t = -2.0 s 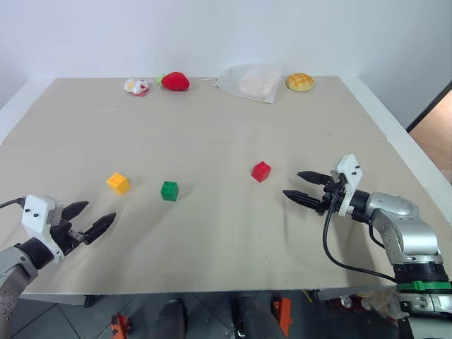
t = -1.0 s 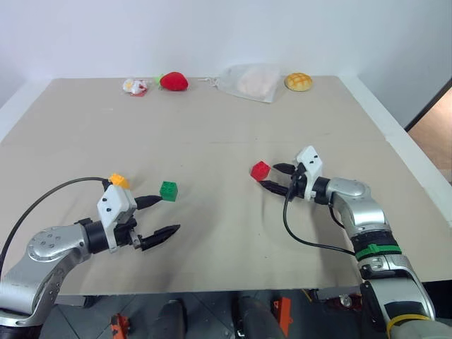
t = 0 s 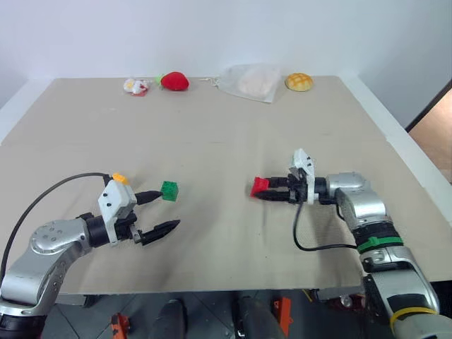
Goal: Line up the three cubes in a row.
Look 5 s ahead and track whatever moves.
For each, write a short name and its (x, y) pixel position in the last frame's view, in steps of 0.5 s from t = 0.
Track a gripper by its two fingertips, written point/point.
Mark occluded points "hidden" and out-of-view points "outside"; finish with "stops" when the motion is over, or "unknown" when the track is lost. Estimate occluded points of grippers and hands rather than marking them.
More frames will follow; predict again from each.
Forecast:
red cube: (259, 188) (255, 202) (256, 203) (254, 203) (255, 203) (256, 203) (255, 202) stops
green cube: (169, 191) (166, 191) (168, 190) (165, 191) (166, 190) (168, 189) (168, 189) (165, 186) (197, 187) (212, 196) (219, 197)
left gripper: (163, 193)/(181, 220) (158, 201)/(173, 227) (136, 182)/(157, 201) (135, 184)/(155, 200) (146, 187)/(168, 201) (158, 186)/(180, 200) (161, 183)/(182, 195) (160, 183)/(177, 188) (194, 183)/(209, 194) (210, 191)/(221, 206) (216, 192)/(227, 208)
right gripper: (262, 182)/(253, 194) (256, 192)/(251, 210) (257, 190)/(260, 218) (287, 153)/(286, 183) (259, 148)/(258, 179) (258, 146)/(257, 178) (256, 147)/(254, 178) (254, 148)/(253, 181) (255, 148)/(253, 180) (274, 158)/(269, 189) (282, 174)/(275, 204)

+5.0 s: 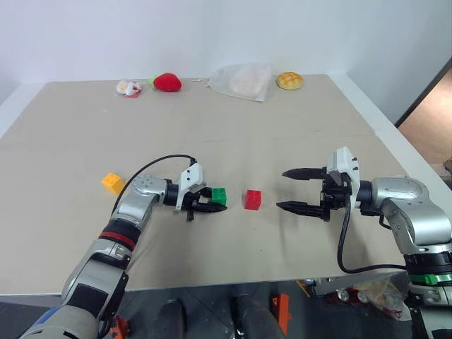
green cube: (219, 197) (217, 196) (216, 196) (213, 196) (211, 196) (207, 195) stops
yellow cube: (113, 184) (113, 184) (112, 184) (110, 184) (107, 185) stops
left gripper: (216, 192)/(227, 208) (214, 191)/(226, 206) (214, 189)/(224, 206) (213, 186)/(220, 206) (213, 184)/(216, 206) (167, 173)/(179, 191) (125, 163)/(146, 175) (74, 182)/(101, 186) (73, 184)/(98, 189) (90, 184)/(113, 189) (98, 184)/(121, 188)
right gripper: (282, 174)/(275, 204) (281, 173)/(275, 203) (281, 172)/(275, 202) (282, 170)/(276, 200) (282, 168)/(276, 198) (270, 160)/(265, 190) (254, 152)/(249, 183) (228, 160)/(230, 196) (225, 166)/(227, 203) (229, 167)/(230, 203) (230, 166)/(230, 202)

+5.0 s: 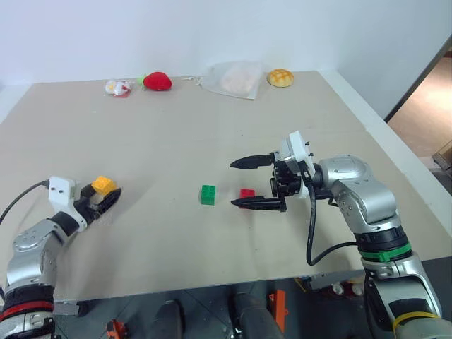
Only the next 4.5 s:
yellow cube: (105, 186) (114, 184) (166, 184) (175, 192) (179, 188) (185, 189) (179, 188) stops
left gripper: (98, 184)/(121, 188) (110, 180)/(128, 183) (163, 180)/(178, 189) (174, 188)/(185, 201) (177, 184)/(189, 196) (183, 184)/(194, 197) (177, 183)/(189, 196) (181, 178)/(186, 203) (149, 179)/(157, 200) (117, 169)/(136, 183)
right gripper: (230, 166)/(230, 202) (228, 165)/(229, 201) (245, 164)/(242, 199) (260, 169)/(254, 201) (268, 170)/(262, 203) (274, 171)/(266, 204) (273, 169)/(266, 203) (272, 168)/(265, 202) (270, 163)/(262, 195) (278, 163)/(266, 189)

